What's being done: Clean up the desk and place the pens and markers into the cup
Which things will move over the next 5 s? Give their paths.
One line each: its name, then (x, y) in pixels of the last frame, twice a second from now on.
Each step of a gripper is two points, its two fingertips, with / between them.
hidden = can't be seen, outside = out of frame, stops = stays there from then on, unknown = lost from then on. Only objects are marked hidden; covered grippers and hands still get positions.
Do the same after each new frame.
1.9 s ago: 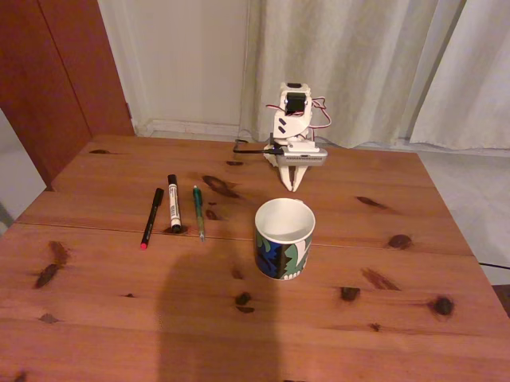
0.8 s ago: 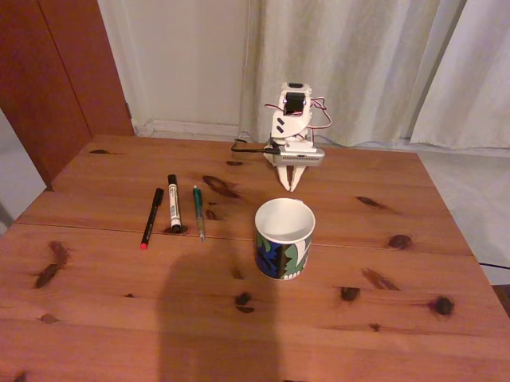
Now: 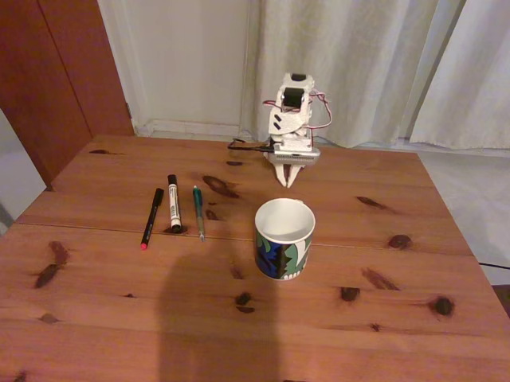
green translucent pen: (198, 213) (198, 213) (198, 213) (198, 213) (198, 213) (196, 213) (184, 216) (183, 216) (188, 215) stops
gripper: (286, 185)/(286, 185) (284, 178)/(284, 178) (266, 194)/(266, 194) (230, 199)/(230, 199) (213, 200)/(213, 200) (206, 213)/(202, 212) (206, 214)/(195, 211) (192, 211)/(180, 208) (197, 211)/(186, 209) (195, 215)/(184, 213) (195, 216)/(184, 213)

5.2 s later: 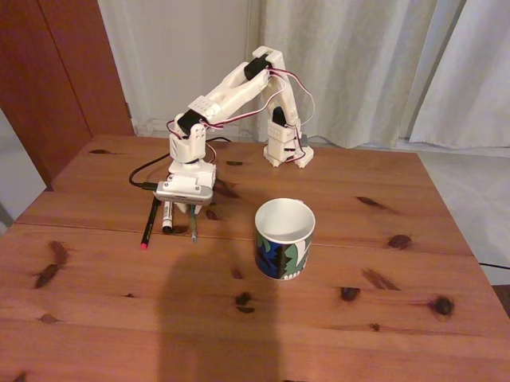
green translucent pen: (192, 213) (207, 207) (225, 196) (243, 184) (262, 171) (251, 181) (280, 197) (277, 221) (272, 231) stops
gripper: (199, 215)/(192, 214) (208, 209)/(206, 209) (228, 196)/(225, 195) (263, 185)/(259, 185) (266, 178)/(262, 178) (256, 192)/(252, 192) (286, 206)/(282, 206) (286, 210)/(274, 210) (253, 195)/(240, 194) (216, 197)/(206, 193) (199, 205)/(189, 201)

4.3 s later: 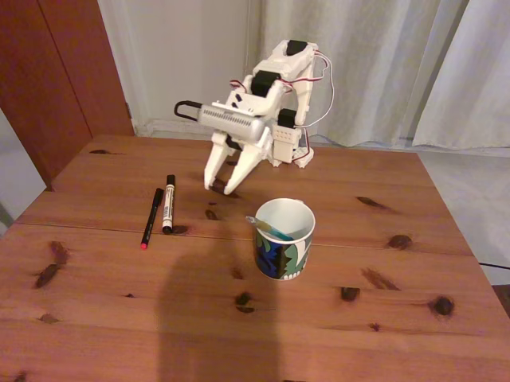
white marker with black cap: (169, 204) (169, 204) (169, 204) (169, 204) (169, 205) (170, 205) (171, 206) (194, 197) (202, 170) (237, 145) (269, 165)
gripper: (224, 197)/(214, 194) (208, 202)/(199, 198) (182, 206)/(173, 202) (176, 204)/(167, 201) (178, 205)/(169, 202) (177, 204)/(174, 203) (176, 208)/(173, 206) (203, 203)/(199, 201) (214, 182)/(210, 181) (240, 152)/(235, 153) (285, 174)/(280, 175)

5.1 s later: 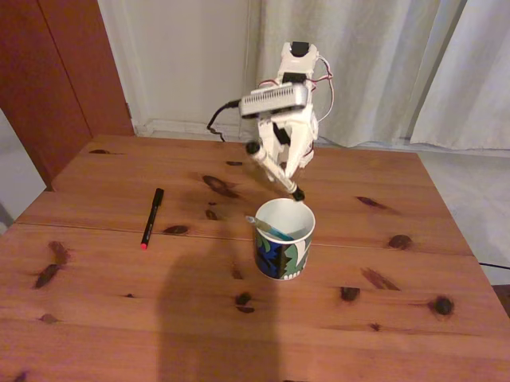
white marker with black cap: (275, 171) (279, 194) (282, 216) (285, 234) stops
gripper: (284, 181)/(279, 181) (277, 203)/(272, 203) (276, 211)/(268, 211) (255, 199)/(246, 198) (205, 183)/(198, 180) (189, 192)/(183, 189) (162, 201)/(156, 198) (159, 211)/(152, 208) (161, 212)/(154, 209) (160, 210)/(153, 207) (160, 209)/(157, 208)

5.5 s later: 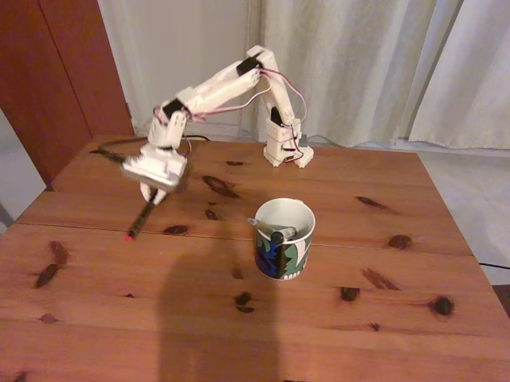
black pen with red end: (146, 212) (167, 194) (215, 159) (256, 151) (266, 181) (263, 197) (275, 222) (286, 221) stops
gripper: (152, 203)/(150, 202) (182, 195)/(180, 194) (234, 167)/(231, 167) (274, 167)/(271, 167) (281, 194)/(278, 195) (273, 202)/(271, 202) (273, 203)/(265, 203) (276, 183)/(275, 183) (293, 181)/(293, 181) (294, 186)/(294, 186) (293, 190)/(293, 190)

